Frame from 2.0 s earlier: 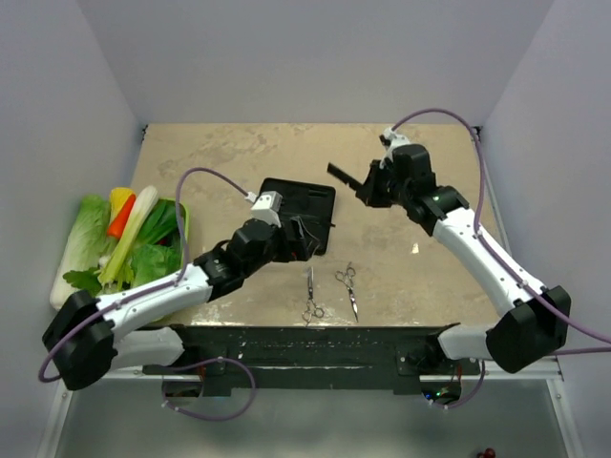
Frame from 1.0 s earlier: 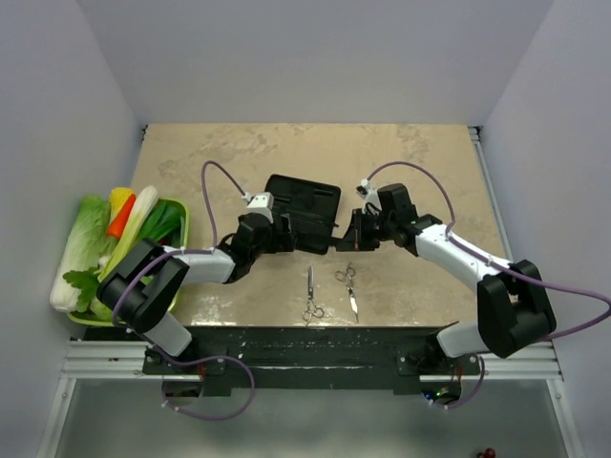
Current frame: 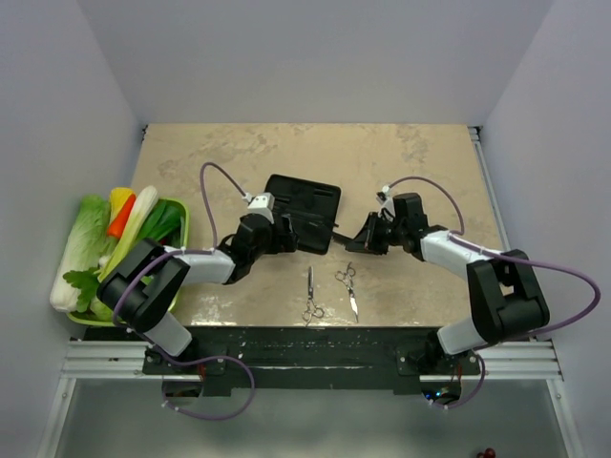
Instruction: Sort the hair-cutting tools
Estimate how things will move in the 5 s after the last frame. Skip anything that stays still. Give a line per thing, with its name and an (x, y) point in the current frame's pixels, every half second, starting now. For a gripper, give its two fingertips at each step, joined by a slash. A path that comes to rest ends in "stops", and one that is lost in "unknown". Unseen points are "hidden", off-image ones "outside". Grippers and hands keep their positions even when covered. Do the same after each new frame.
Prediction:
black zip tool case: (300, 214) (300, 214) (297, 213) (291, 213) (285, 211) stops
black comb: (330, 234) (324, 238) (316, 236) (307, 232) (297, 228) (292, 226) (290, 226) (288, 226) stops
robot's left gripper: (269, 236)/(297, 236) (270, 237)/(297, 236) (269, 240)/(296, 239) (269, 244)/(295, 243) (268, 245)/(295, 244) (267, 246)/(294, 246) (258, 212)/(287, 210) (241, 212)/(270, 207) (236, 212)/(264, 206) (244, 209)/(271, 203) (244, 210)/(271, 205)
robot's right gripper: (347, 248)/(347, 248) (340, 256)/(340, 256) (329, 244)/(330, 244) (318, 242)/(318, 242) (311, 237)/(311, 237) (307, 236)/(307, 236) (306, 236)/(306, 236) (303, 237)/(303, 237) (302, 237)/(302, 237) (294, 235)/(303, 237) (295, 237)/(316, 238)

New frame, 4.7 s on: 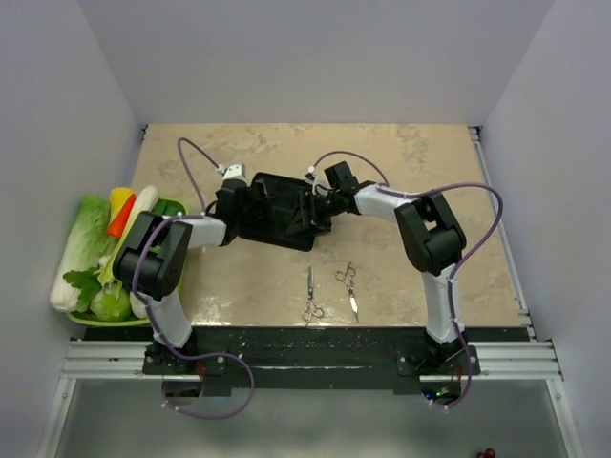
black zip tool case: (284, 211) (288, 212) (292, 214) (296, 216) (296, 216) (299, 219) (301, 226) (301, 232) (301, 239) stops
black comb: (282, 224) (288, 225) (294, 226) (300, 227) (300, 227) (301, 231) (301, 237) (301, 244) (301, 250) stops
robot's left gripper: (244, 209)/(271, 204) (244, 212)/(271, 206) (251, 220)/(277, 216) (242, 225)/(270, 220) (244, 210)/(271, 204) (266, 204)/(288, 202) (266, 221)/(287, 220) (263, 218)/(287, 217) (243, 219)/(270, 213) (238, 239)/(266, 233) (237, 241)/(265, 235)
robot's right gripper: (289, 234)/(303, 237) (305, 239)/(330, 240) (317, 219)/(345, 217) (316, 179)/(343, 178) (311, 186)/(331, 185) (309, 197)/(321, 195) (311, 222)/(324, 220) (322, 200)/(344, 198) (315, 247)/(340, 241) (301, 297)/(326, 290) (297, 311)/(313, 307)

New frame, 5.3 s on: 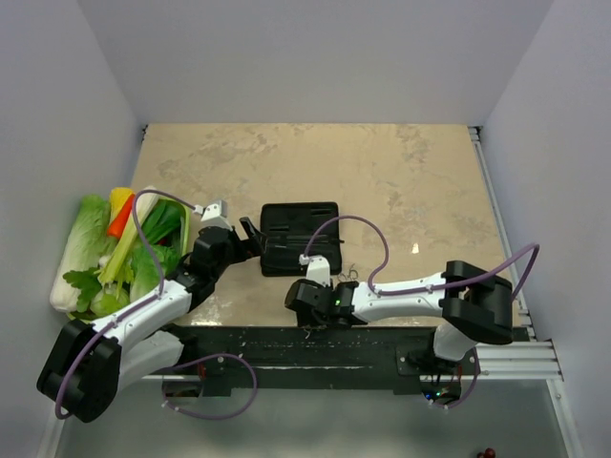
silver thinning scissors: (312, 308) (312, 308) (312, 310) hidden hidden hidden (319, 253) (314, 242) (308, 243) (307, 246) (308, 255)
robot's left gripper: (237, 242)/(265, 236) (237, 242)/(265, 236) (237, 242)/(265, 236) (238, 243)/(265, 237) (237, 244)/(265, 239) (238, 243)/(265, 238) (237, 244)/(265, 239) (241, 244)/(268, 240) (285, 244)/(297, 251) (298, 260)/(302, 269) (306, 270)/(307, 278)
robot's right gripper: (300, 315)/(317, 311) (303, 318)/(318, 315) (307, 318)/(317, 316) (307, 324)/(319, 322) (312, 326)/(317, 326) (313, 325)/(314, 325) (322, 301)/(322, 301) (330, 241)/(330, 241) (321, 246)/(321, 246) (315, 247)/(315, 247) (307, 249)/(307, 249)

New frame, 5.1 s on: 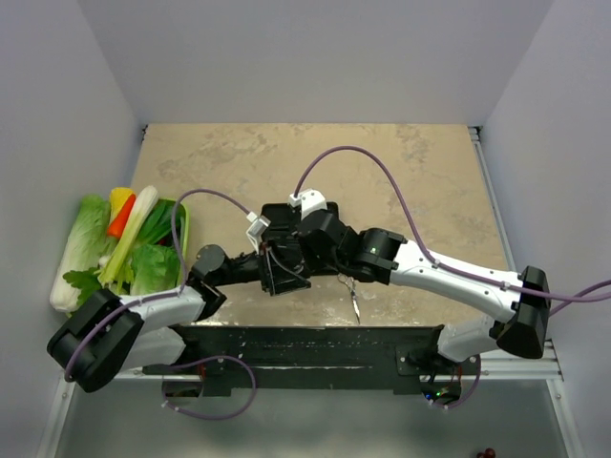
silver thinning scissors: (308, 258) (319, 286) (334, 316) (336, 321) (336, 321) (336, 321) (336, 321) (333, 322) (334, 304) (338, 269) (342, 234)
robot's left gripper: (309, 275)/(310, 283) (313, 274)/(314, 282) (311, 274)/(315, 282) (295, 260)/(308, 269) (285, 273)/(300, 282) (284, 276)/(299, 286) (285, 278)/(299, 288) (285, 280)/(300, 290) (286, 281)/(300, 291) (284, 280)/(299, 290) (280, 237)/(304, 243)
robot's right gripper: (305, 251)/(305, 250) (301, 257)/(301, 257) (328, 260)/(329, 259) (327, 305)/(356, 298) (315, 318)/(348, 319) (317, 319)/(348, 326) (322, 323)/(349, 332) (327, 326)/(340, 331) (333, 324)/(334, 324) (330, 304)/(330, 304) (343, 239)/(344, 239)

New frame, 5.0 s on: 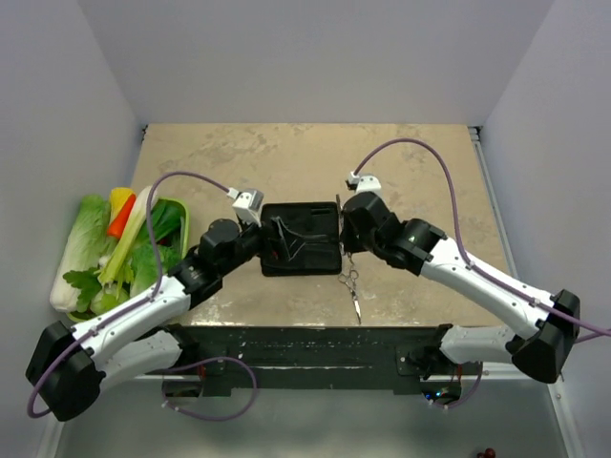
silver thinning scissors: (343, 231) (320, 232) (313, 247) (309, 265) (309, 267) (309, 267) (307, 267) (306, 252) (294, 243) (291, 245) (286, 246)
robot's left gripper: (281, 233)/(304, 239) (278, 194)/(301, 195) (298, 237)/(305, 242) (295, 242)/(298, 250) (293, 255)/(296, 260) (292, 259)/(293, 261) (290, 258)/(290, 258) (290, 245)/(290, 245) (284, 232)/(284, 232) (279, 238)/(279, 238) (278, 237)/(278, 237)
robot's right gripper: (344, 236)/(345, 236) (325, 238)/(326, 237) (315, 251)/(315, 251) (309, 269)/(309, 269) (310, 270)/(310, 270) (310, 272)/(310, 271) (306, 273)/(311, 260) (319, 237)/(336, 218) (298, 264)/(313, 240) (297, 257)/(310, 232) (297, 253)/(306, 236)

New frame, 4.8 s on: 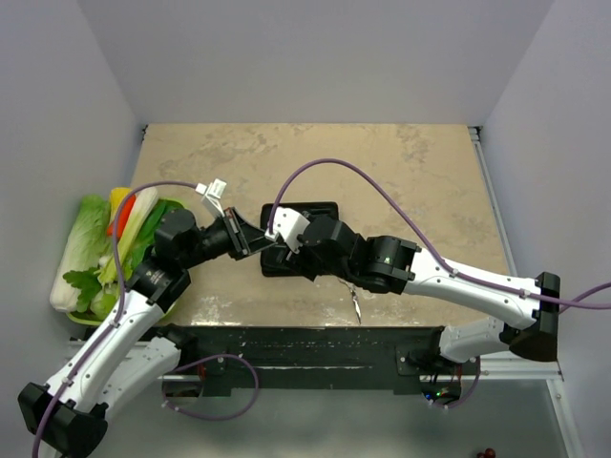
silver thinning scissors: (286, 246) (286, 245) (286, 245) (286, 245) (286, 245) (286, 245) (286, 245) (288, 245) (294, 234) hidden hidden
robot's left gripper: (278, 238)/(278, 238) (277, 238)/(277, 238) (277, 239)/(277, 239) (277, 239)/(277, 239) (277, 239)/(277, 239) (277, 238)/(277, 238) (276, 239)/(277, 238) (276, 238)/(278, 238) (248, 220)/(268, 216) (243, 230)/(266, 223) (249, 223)/(272, 215)
robot's right gripper: (295, 257)/(307, 235) (297, 250)/(303, 239) (296, 254)/(307, 235) (297, 254)/(307, 236) (300, 254)/(312, 235) (300, 255)/(311, 235) (298, 252)/(307, 237) (302, 248)/(306, 240) (313, 241)/(318, 234) (339, 208)/(344, 202) (349, 227)/(352, 221)

